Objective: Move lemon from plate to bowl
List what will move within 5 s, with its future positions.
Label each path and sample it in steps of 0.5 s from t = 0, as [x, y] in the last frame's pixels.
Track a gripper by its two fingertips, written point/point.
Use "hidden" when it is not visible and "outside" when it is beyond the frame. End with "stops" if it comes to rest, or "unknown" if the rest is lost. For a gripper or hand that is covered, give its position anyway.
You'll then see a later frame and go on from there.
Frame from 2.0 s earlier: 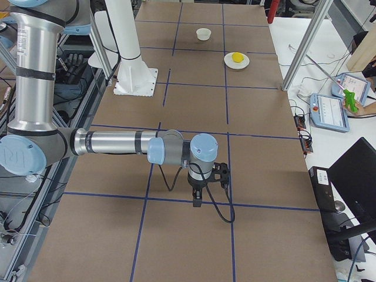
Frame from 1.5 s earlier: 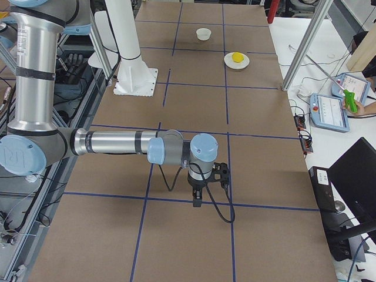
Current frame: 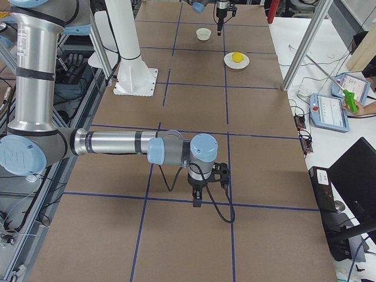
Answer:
yellow lemon: [237, 58] [237, 58] [237, 58] [238, 57] [238, 57] [239, 56] [236, 52] [227, 40] [219, 30] [213, 29] [208, 28]
right gripper: [219, 35]/[219, 31] [226, 43]/[226, 38] [233, 50]/[233, 46] [238, 56]/[238, 51] [238, 57]/[238, 53] [239, 59]/[239, 54] [236, 56]/[236, 51] [227, 44]/[227, 40] [218, 34]/[218, 30] [213, 33]/[213, 29] [207, 31]/[208, 27]

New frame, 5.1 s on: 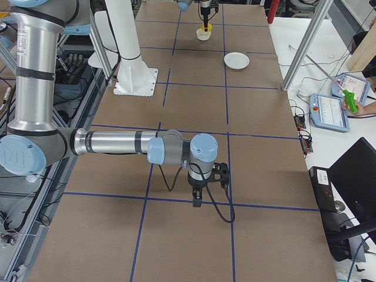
right gripper: [206, 31]/[206, 27] [206, 31]/[206, 26] [209, 25]/[209, 21] [212, 19]/[212, 15] [217, 10]/[217, 6] outside outside outside outside outside outside

